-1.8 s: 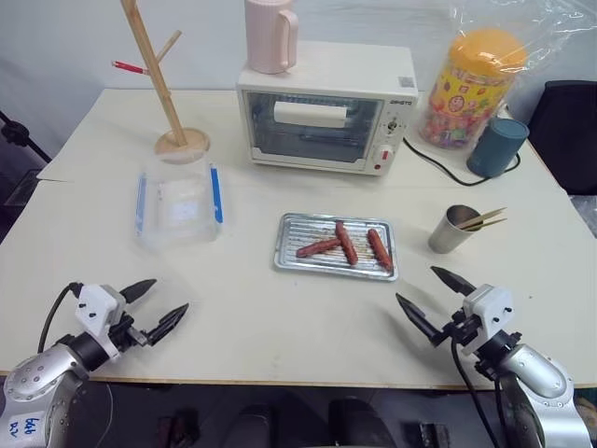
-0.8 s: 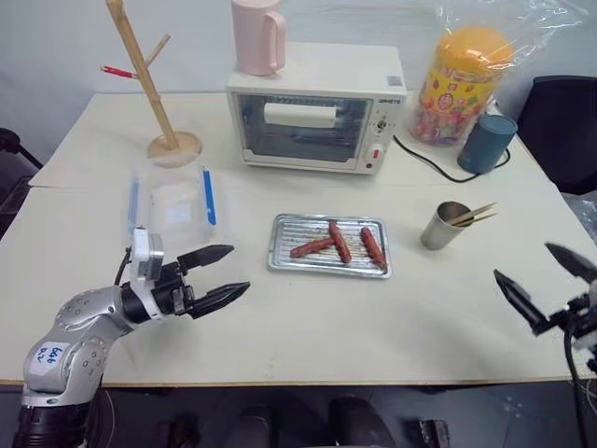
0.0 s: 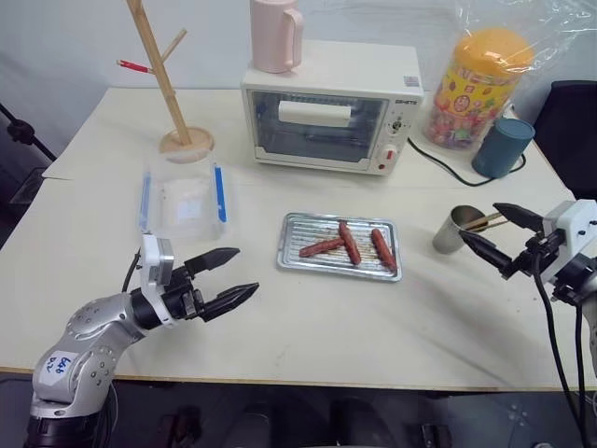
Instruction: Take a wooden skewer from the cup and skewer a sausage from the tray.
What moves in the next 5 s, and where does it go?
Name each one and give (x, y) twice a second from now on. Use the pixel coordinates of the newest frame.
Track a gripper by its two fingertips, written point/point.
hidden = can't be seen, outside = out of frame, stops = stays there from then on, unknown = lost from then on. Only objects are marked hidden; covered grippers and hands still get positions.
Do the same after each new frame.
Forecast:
wooden skewer: (475, 226) (472, 226) (483, 220) (506, 170) (381, 199) (331, 211) (325, 214) (292, 229) (245, 250) (217, 263) (219, 263)
left gripper: (240, 250)/(259, 284) (250, 254)/(264, 293) (265, 248)/(273, 295) (275, 257)/(278, 299) (311, 221)/(317, 257) (326, 212)/(331, 229) (320, 217)/(324, 223) (288, 230)/(291, 236) (240, 251)/(244, 257) (212, 264)/(217, 269) (215, 264)/(219, 268)
right gripper: (459, 231)/(493, 204) (470, 221)/(473, 217) (471, 217)/(475, 212) (530, 149)/(533, 143) (399, 178)/(402, 172) (347, 191)/(350, 185) (352, 201)/(355, 191) (363, 219)/(372, 203) (375, 238)/(394, 217) (376, 249)/(401, 229) (372, 252)/(392, 233)

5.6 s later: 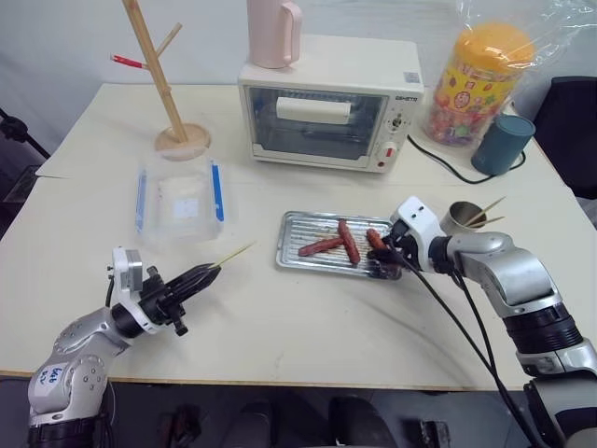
wooden skewer: (221, 262) (222, 260) (223, 260) (223, 260) (228, 263) (252, 275) (266, 280) (278, 284) (283, 286) stops
red sausage: (382, 250) (378, 249) (378, 248) (378, 246) (378, 252) (379, 278) (371, 284) (361, 286) (356, 287) stops
left gripper: (217, 263)/(221, 268) (219, 261)/(222, 266) (219, 261)/(223, 266) (219, 261)/(223, 266) (224, 263)/(227, 268) (247, 273)/(249, 280) (260, 277)/(261, 284) (270, 280)/(271, 288) (274, 283)/(275, 290) stops
right gripper: (367, 255)/(382, 239) (369, 254)/(380, 241) (371, 253)/(380, 242) (372, 252)/(381, 243) (374, 257)/(381, 248) (380, 285)/(381, 272) (372, 292)/(374, 277) (362, 294)/(364, 279) (357, 295)/(358, 281) stops

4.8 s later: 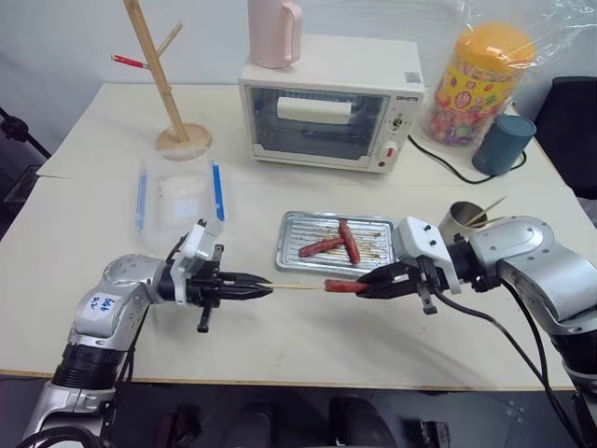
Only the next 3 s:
wooden skewer: (280, 286) (288, 284) (294, 285) (300, 284) (298, 279) (229, 225) (181, 178)
red sausage: (354, 287) (348, 286) (339, 287) (337, 286) (334, 280) (259, 207) (195, 157)
left gripper: (272, 283)/(273, 290) (280, 281)/(281, 288) (286, 281)/(287, 288) (292, 280)/(293, 287) (289, 276)/(291, 284) (225, 226)/(229, 231) (179, 182)/(184, 184)
right gripper: (355, 295)/(357, 280) (349, 294)/(351, 279) (340, 293)/(341, 279) (333, 297)/(334, 279) (345, 300)/(344, 260) (384, 289)/(398, 239) (389, 262)/(423, 214)

